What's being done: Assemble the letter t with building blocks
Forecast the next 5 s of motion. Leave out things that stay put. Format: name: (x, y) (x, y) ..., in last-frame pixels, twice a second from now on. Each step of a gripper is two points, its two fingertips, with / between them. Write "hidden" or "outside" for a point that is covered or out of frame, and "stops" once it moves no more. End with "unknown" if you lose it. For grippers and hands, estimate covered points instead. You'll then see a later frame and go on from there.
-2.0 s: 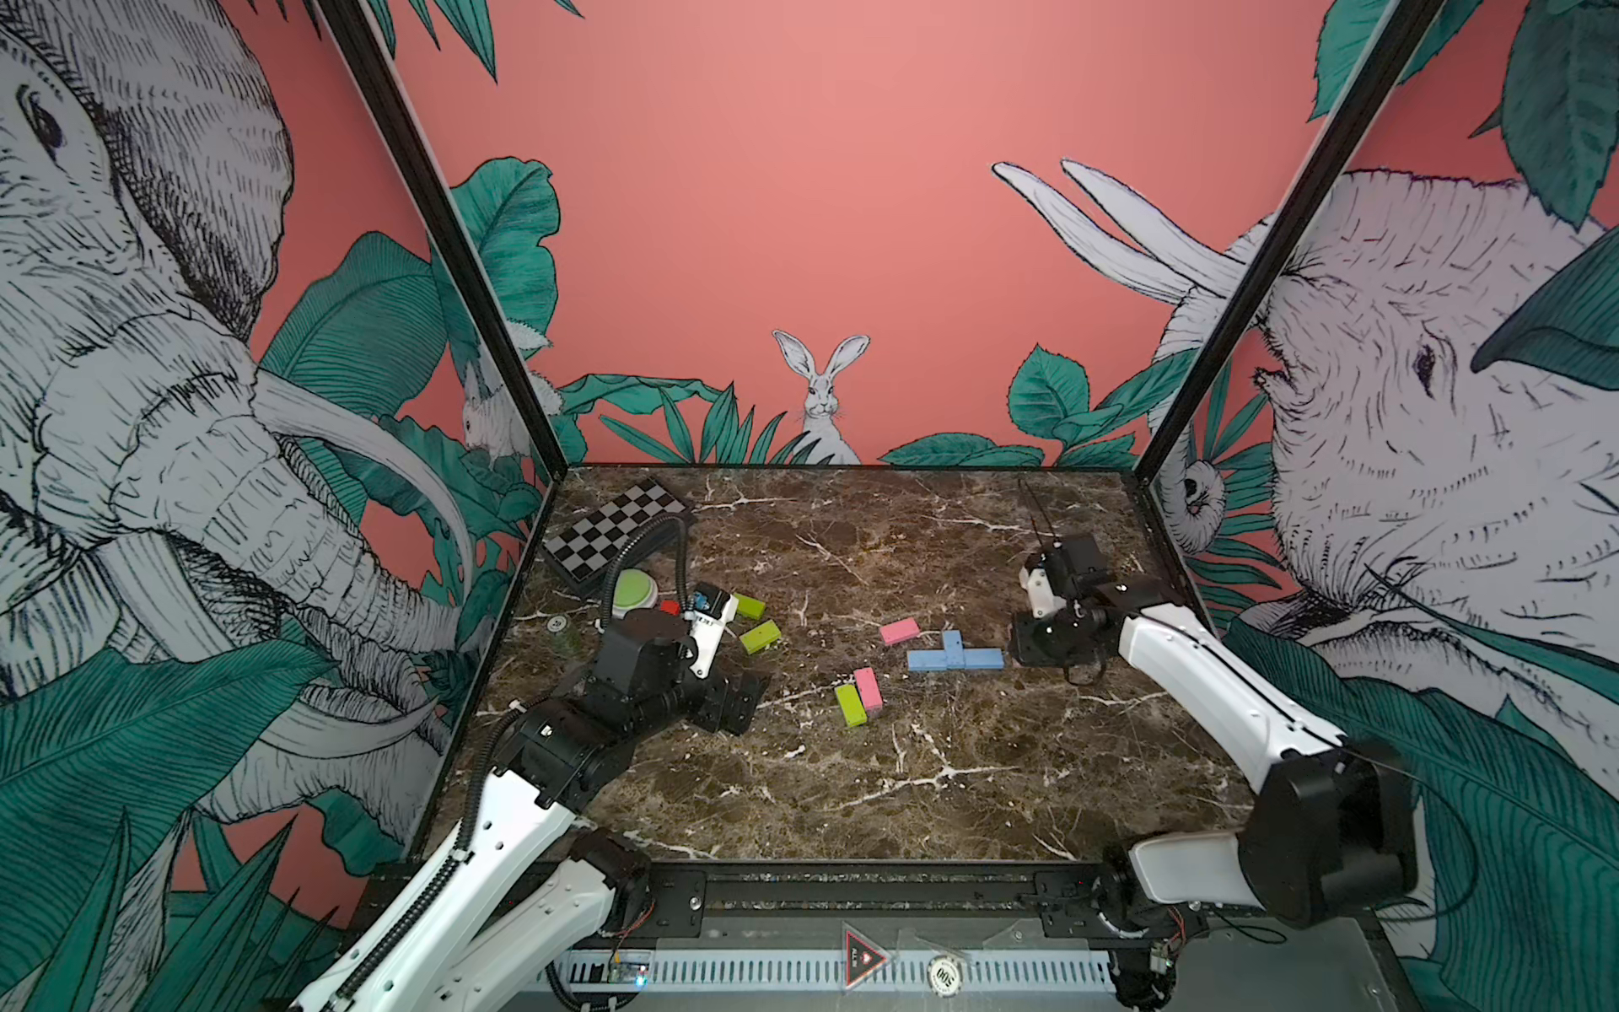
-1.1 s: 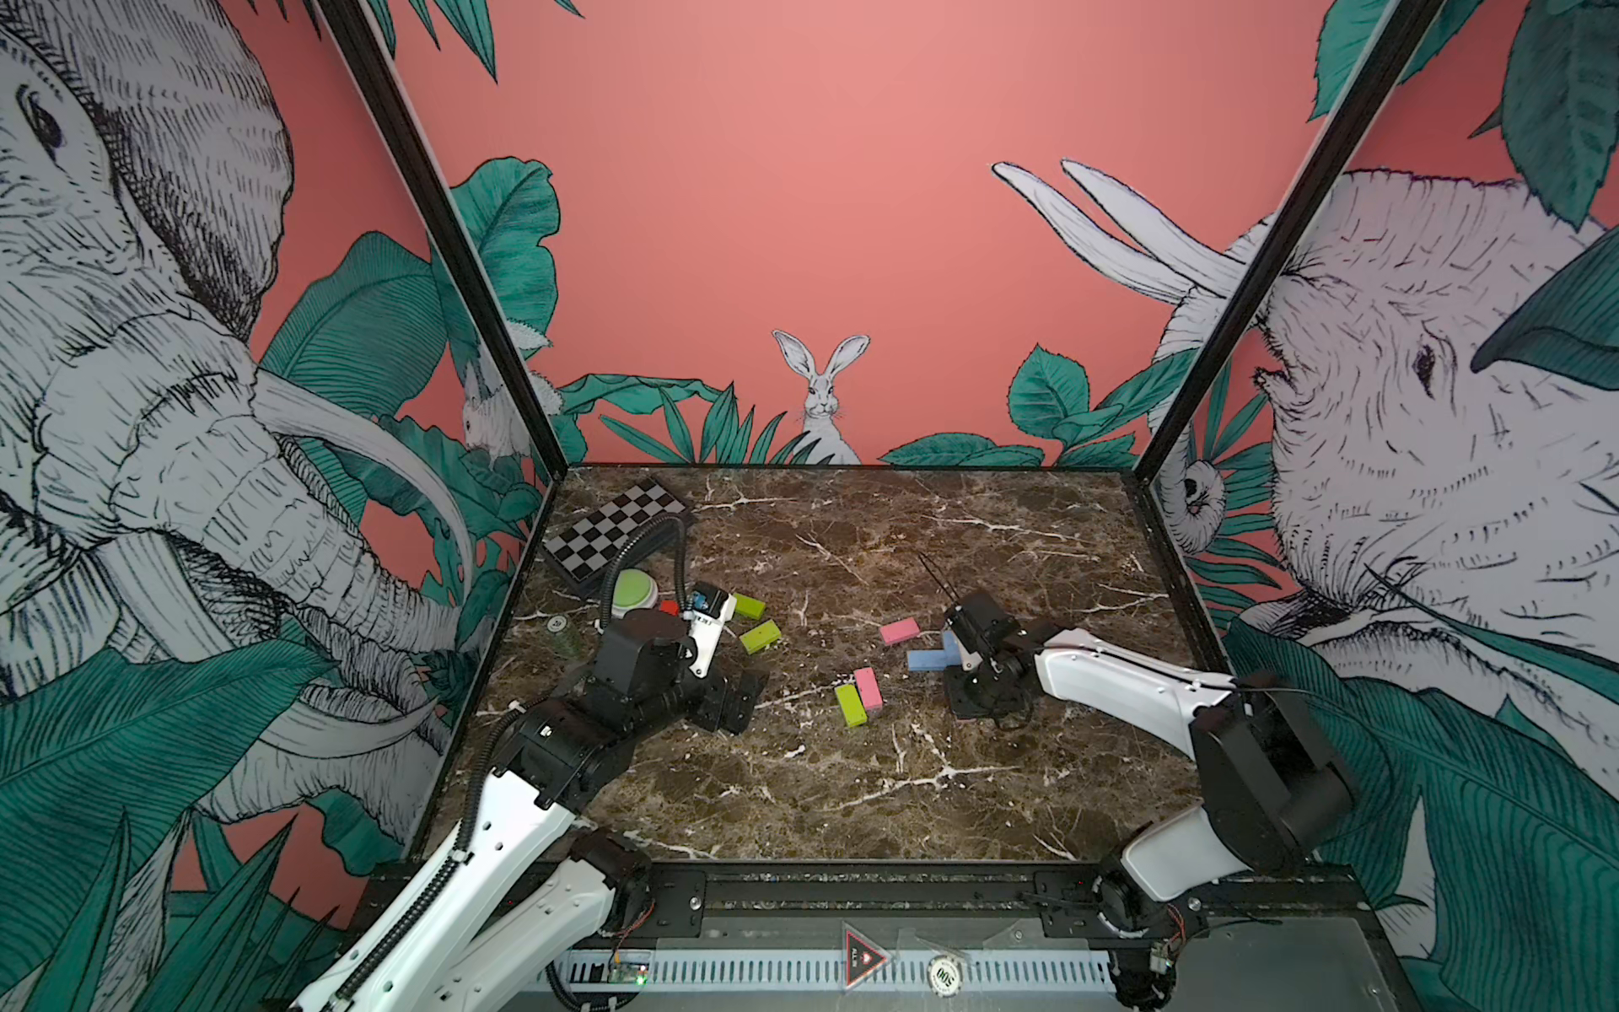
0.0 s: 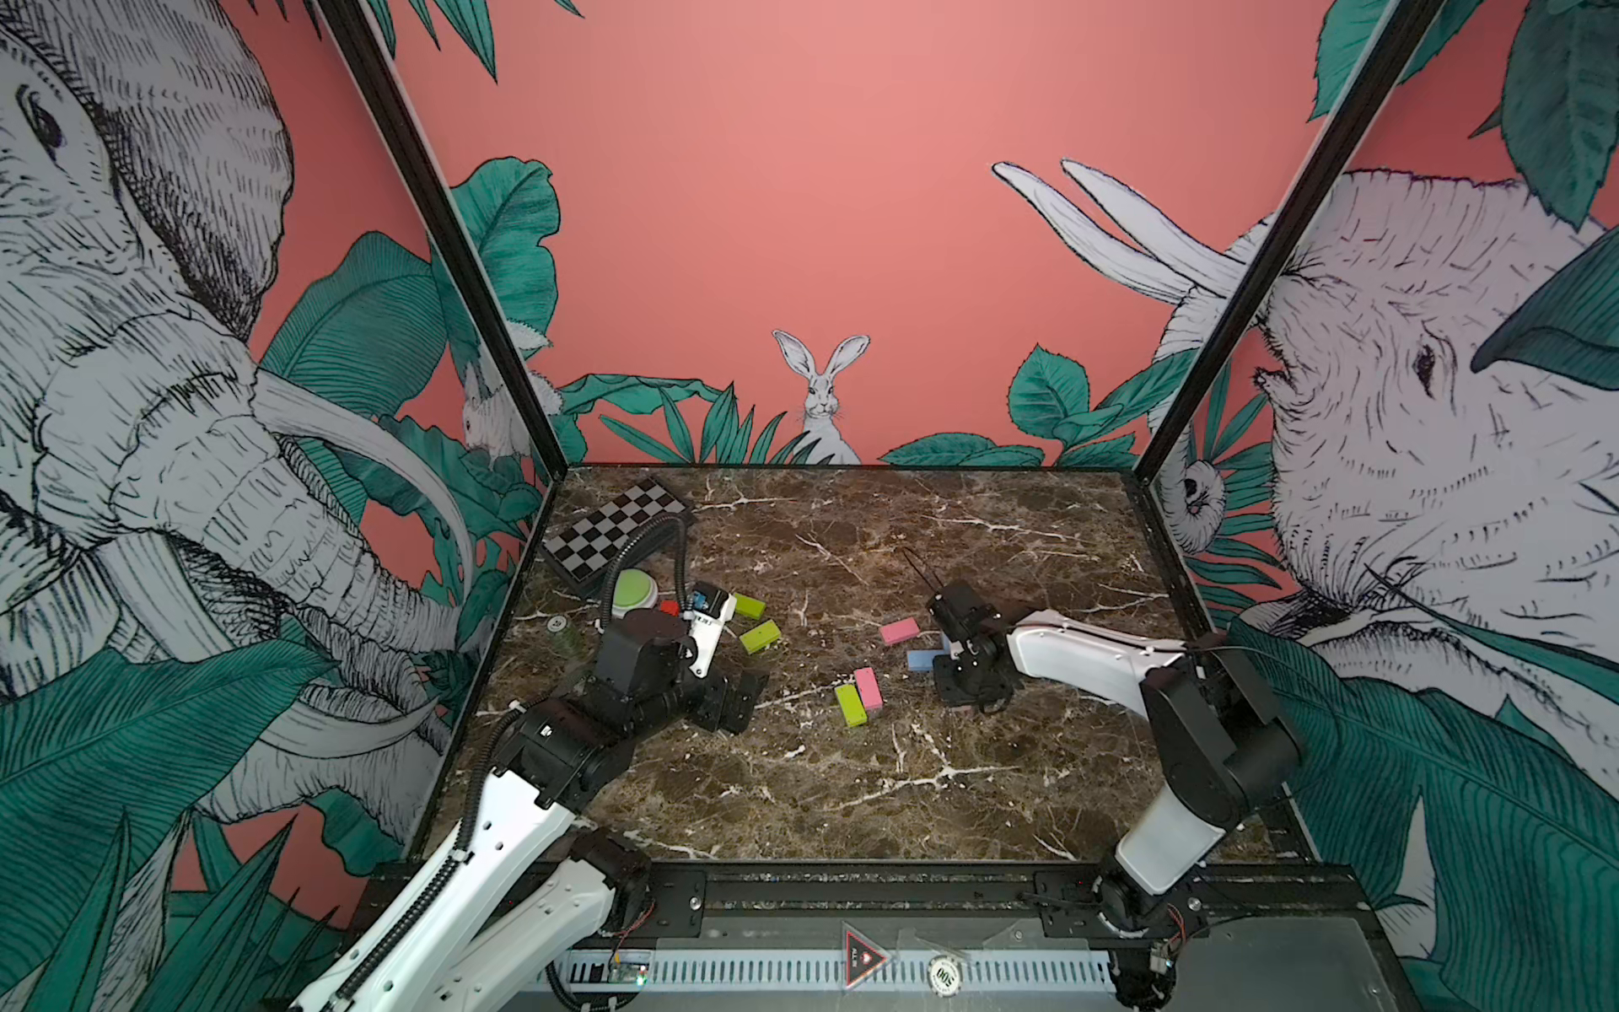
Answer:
robot's right gripper: (949, 697)/(962, 697) (949, 696)/(964, 696) (949, 697)/(966, 697) (950, 696)/(966, 696) (950, 695)/(966, 695) (950, 695)/(966, 695) (950, 692)/(966, 693) (944, 690)/(970, 691) (935, 669)/(978, 672) (924, 645)/(968, 643) (876, 647)/(917, 647)

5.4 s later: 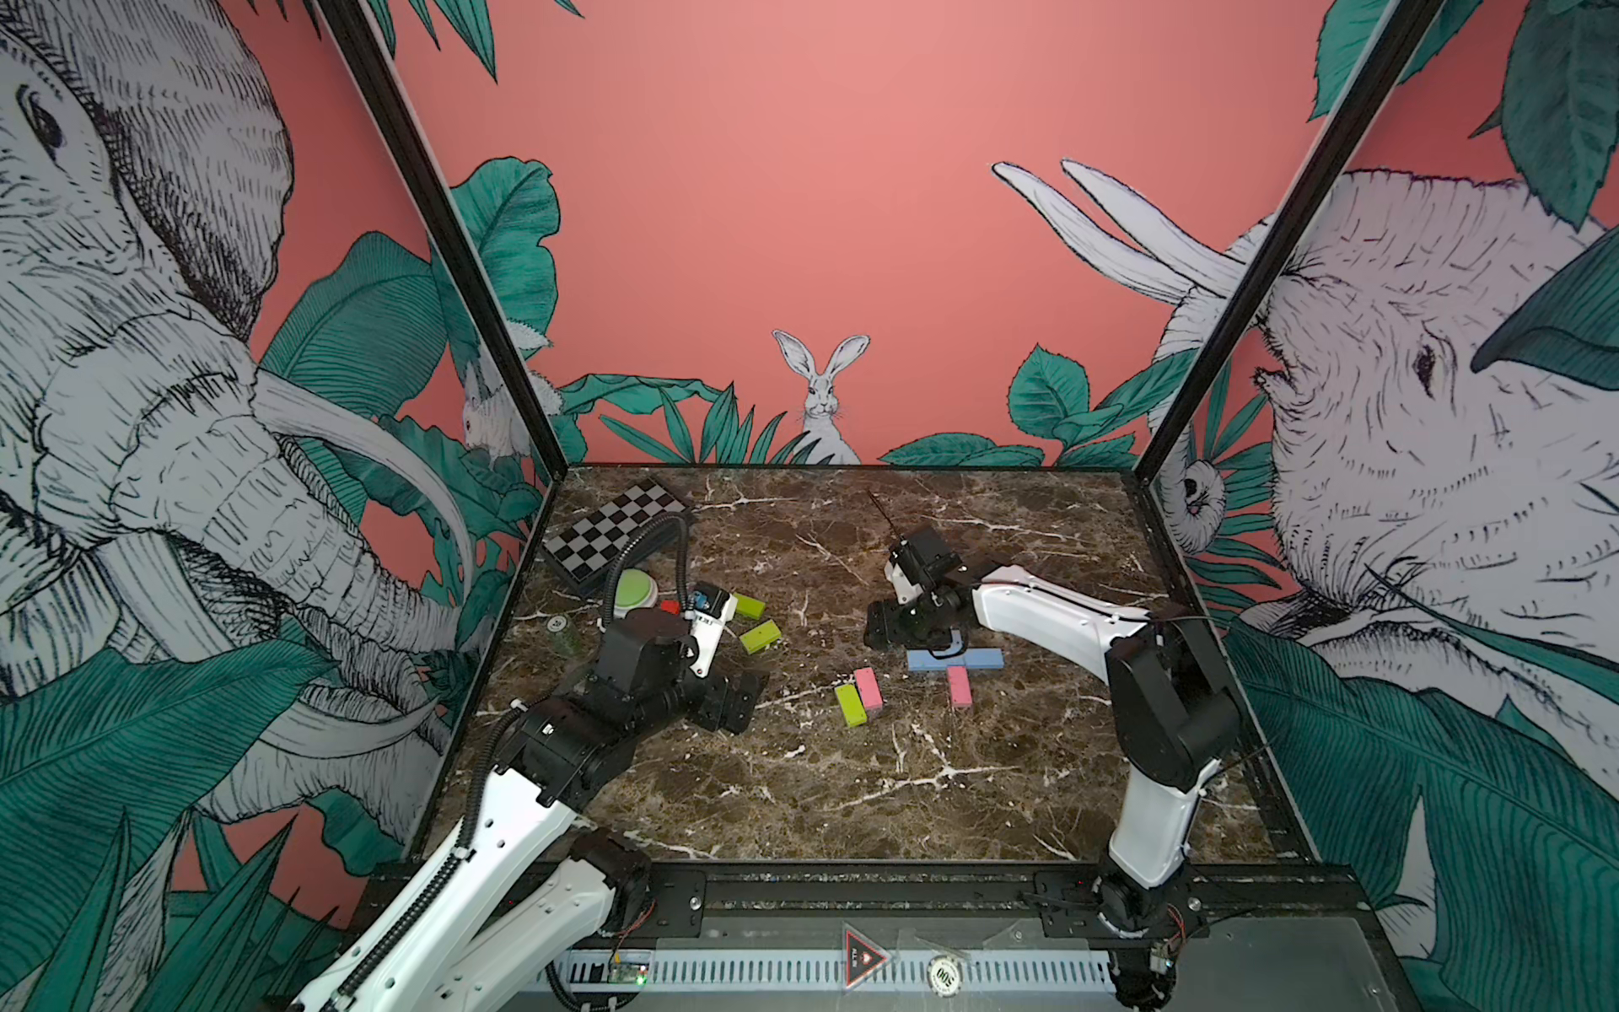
robot's right gripper: (865, 642)/(904, 644) (859, 642)/(897, 645) (858, 642)/(894, 644) (862, 632)/(898, 635) (871, 621)/(908, 625) (871, 610)/(904, 612) (888, 617)/(910, 616) (896, 617)/(908, 617) (913, 618)/(926, 618) (946, 638)/(960, 637) (982, 704)/(997, 704)

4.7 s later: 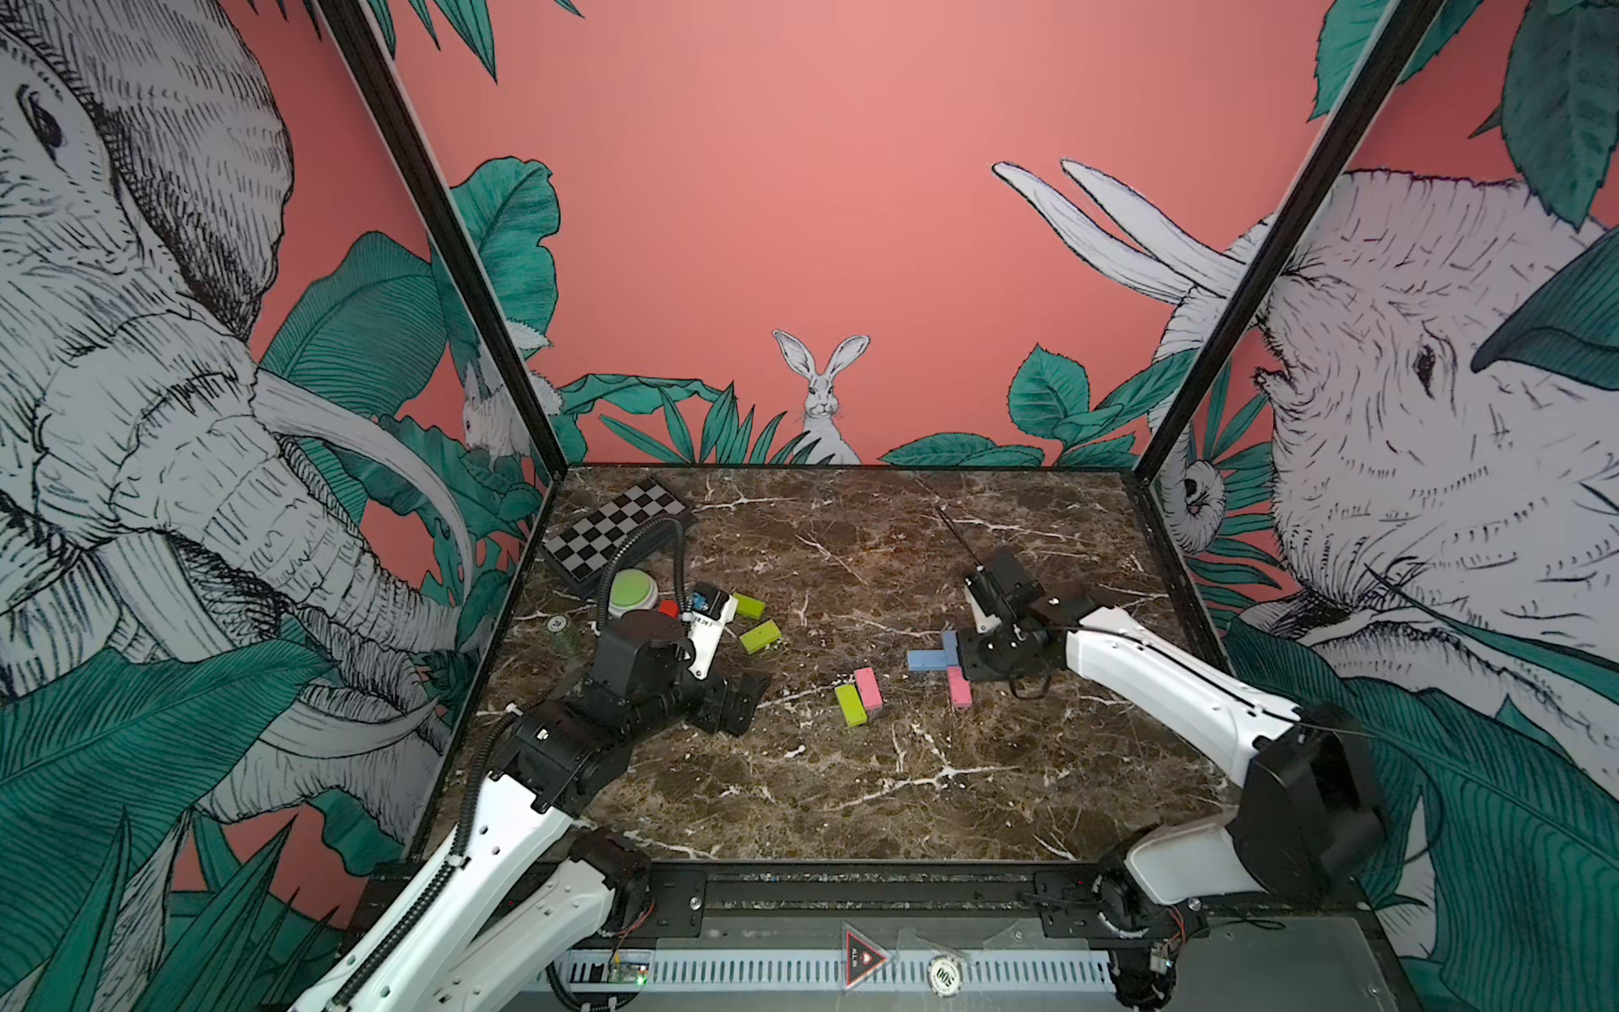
robot's right gripper: (965, 664)/(980, 664) (985, 728)/(1000, 728) (969, 739)/(983, 739) (963, 741)/(977, 742) stops

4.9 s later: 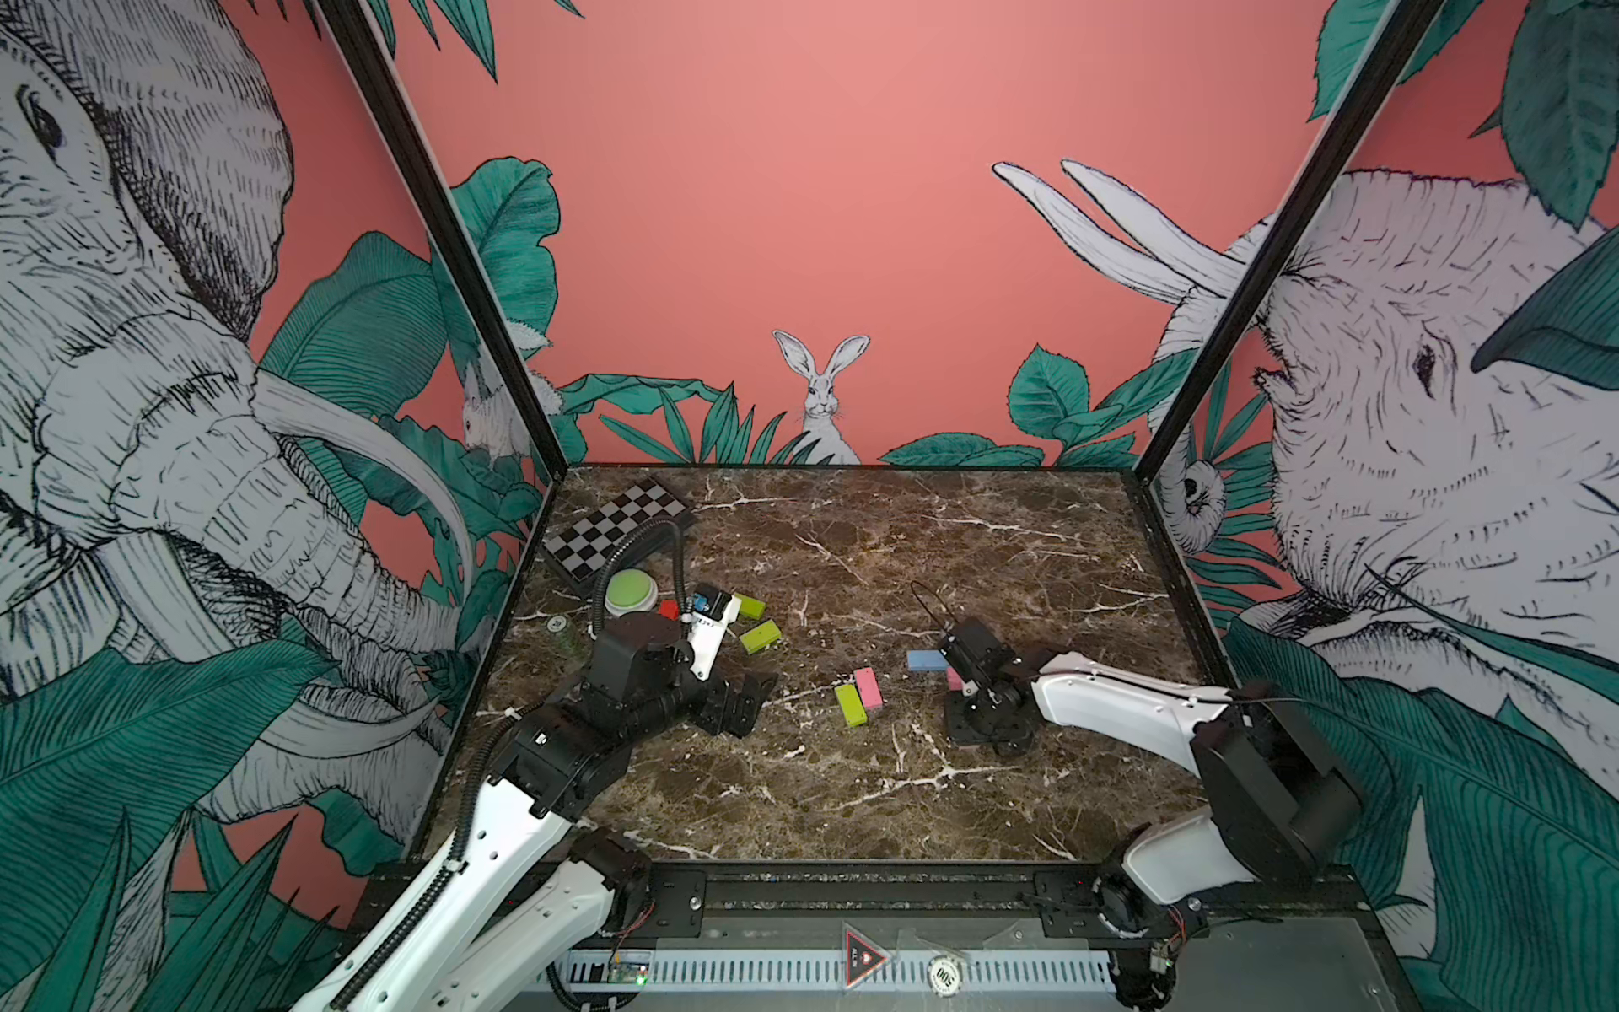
robot's right gripper: (956, 731)/(972, 732) (956, 731)/(973, 732) (951, 729)/(973, 730) (946, 724)/(982, 725) (940, 695)/(986, 692) (904, 684)/(946, 676) (871, 704)/(904, 696) (860, 699)/(890, 692) stops

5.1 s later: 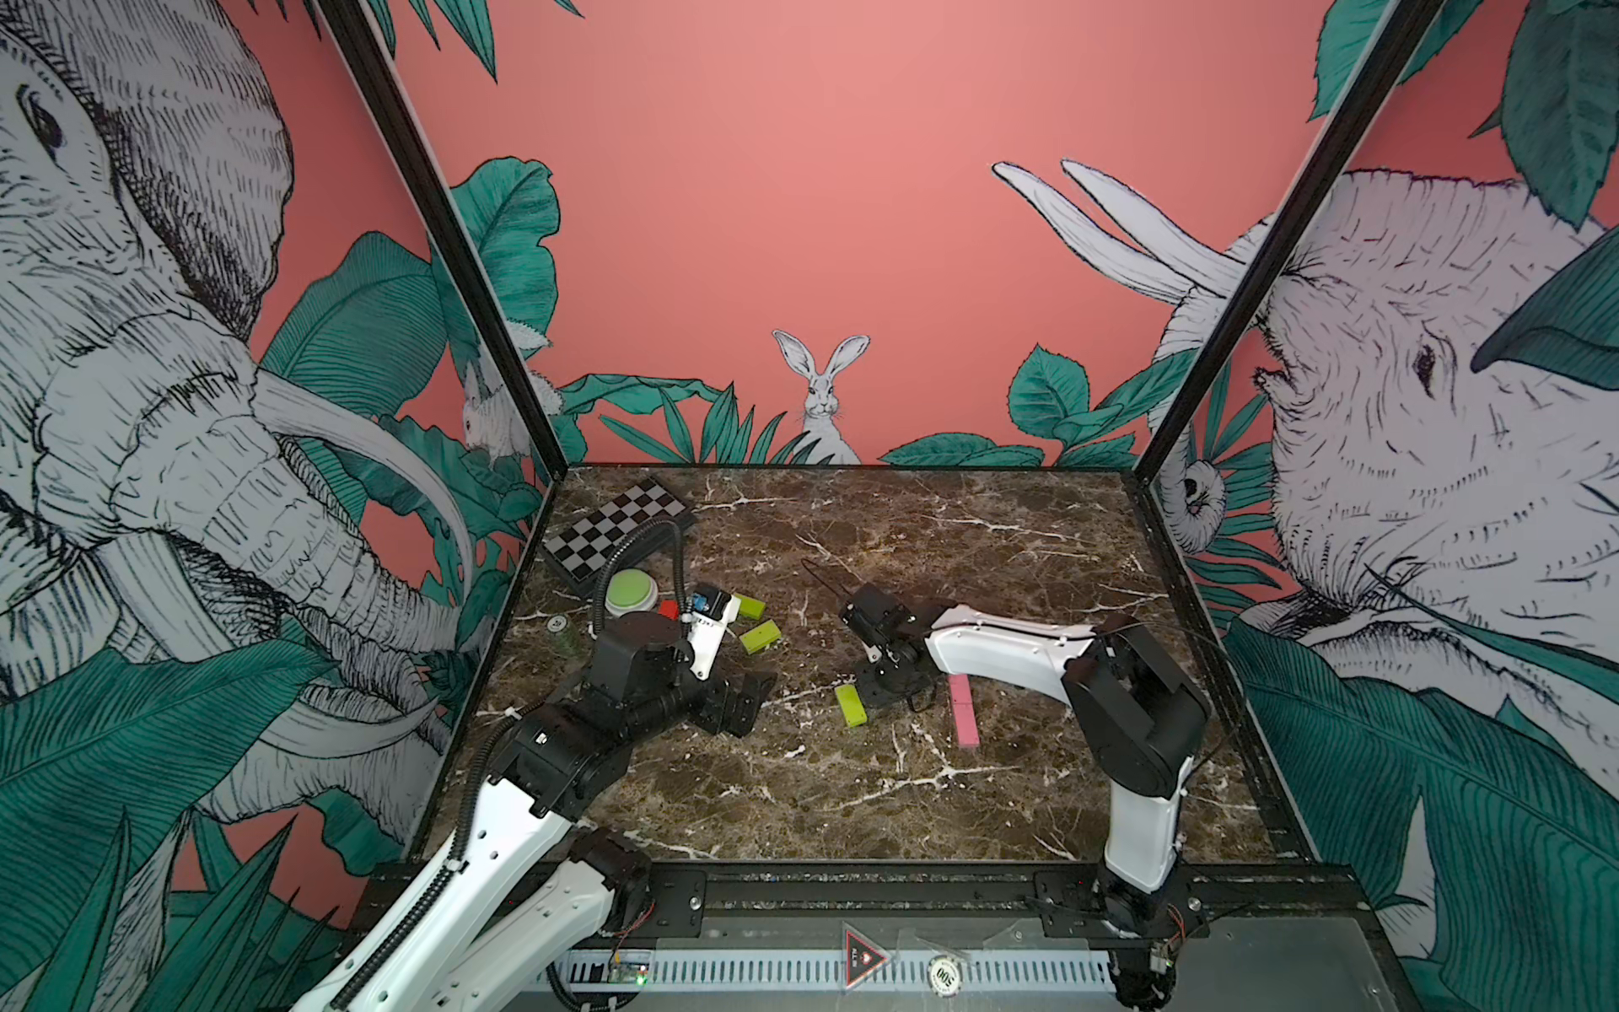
pink block: hidden hidden hidden (969, 702) (995, 715) stops
robot's right gripper: (873, 696)/(886, 691) (906, 683)/(918, 675) (941, 698)/(947, 683) (981, 718)/(982, 701) (1012, 731)/(1012, 714) (1024, 747)/(1022, 731) (1017, 753)/(1014, 737) stops

